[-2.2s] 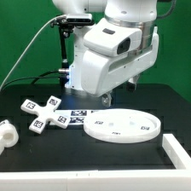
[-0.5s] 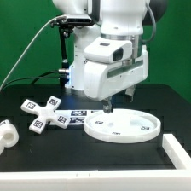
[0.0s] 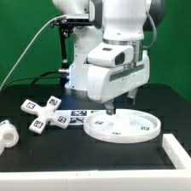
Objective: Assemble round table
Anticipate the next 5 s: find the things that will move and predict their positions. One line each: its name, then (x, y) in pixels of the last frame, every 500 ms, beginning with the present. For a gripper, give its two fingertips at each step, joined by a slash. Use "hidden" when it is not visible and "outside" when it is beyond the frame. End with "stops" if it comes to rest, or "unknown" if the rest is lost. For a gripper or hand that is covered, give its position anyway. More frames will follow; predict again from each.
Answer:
white round tabletop: (122, 126) (122, 126) (122, 126) (121, 127) (114, 135) (115, 142) (120, 152) (121, 154) stops
gripper: (113, 113)/(128, 105) (116, 122)/(130, 114) (116, 127)/(129, 119) (118, 126)/(126, 120) (110, 134)/(119, 127) (110, 137)/(119, 130) (116, 152)/(126, 144) (117, 157)/(127, 148) (111, 157)/(128, 144) (90, 130)/(112, 120) (77, 128)/(100, 118)

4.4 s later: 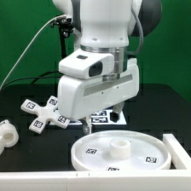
gripper: (90, 131)/(112, 121) (86, 130)/(108, 120) (63, 123)/(88, 114) (48, 120)/(76, 111) (41, 119)/(70, 110) (12, 116)/(43, 111) (10, 118)/(41, 112) outside/(18, 118) outside/(21, 124) outside/(25, 124) outside/(21, 132)

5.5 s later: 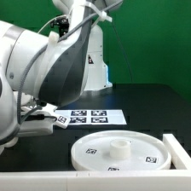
white cylindrical table leg: (7, 133) (7, 133) (5, 133) (5, 125) (13, 103) (38, 102) (49, 101) (81, 98) (93, 106) (110, 112) (126, 117)
gripper: outside/(20, 133) outside/(21, 134) outside/(15, 135) outside/(12, 126) (6, 106)/(25, 105) (25, 104)/(45, 104) (50, 98)/(70, 98) (62, 96)/(83, 97) (94, 99)/(116, 98) (97, 107)/(118, 107) (116, 112)/(137, 111)

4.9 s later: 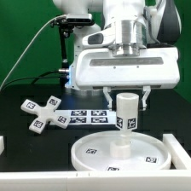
white cylindrical table leg: (127, 116) (123, 120) (120, 124) (121, 127) (123, 127) (124, 127) (122, 127) (121, 128) (121, 128) (124, 129) (124, 129)
gripper: (117, 110)/(138, 110) (112, 113)/(133, 113) (111, 119)/(131, 119) (110, 121)/(131, 121) (107, 117)/(140, 117) (107, 117)/(141, 115) (111, 118)/(132, 117) (112, 118)/(131, 120) (116, 118)/(125, 123) (111, 117)/(132, 123) (107, 119)/(138, 121)

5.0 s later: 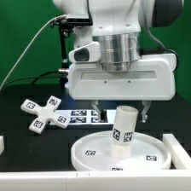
white cylindrical table leg: (124, 129) (121, 129) (120, 129) (120, 129) (121, 129) (121, 130) (121, 130) (121, 130) (121, 130) (120, 130) (122, 131)
gripper: (107, 119)/(138, 121) (103, 121)/(135, 119) (110, 120)/(130, 121) (114, 120)/(127, 124) (115, 119)/(128, 126) (106, 120)/(135, 123) (105, 123)/(138, 121) (110, 124)/(135, 122) (112, 123)/(132, 125) (116, 123)/(128, 127) (116, 121)/(132, 128)

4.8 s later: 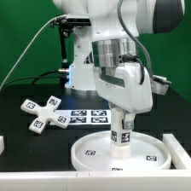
gripper: (119, 122)/(127, 127) (114, 120)/(141, 124) (107, 122)/(140, 122) (111, 122)/(137, 120) (112, 121)/(133, 123) (116, 120)/(127, 124) (116, 120)/(128, 126) (107, 121)/(136, 124) (108, 122)/(140, 120) (111, 122)/(134, 121) (111, 121)/(130, 123)

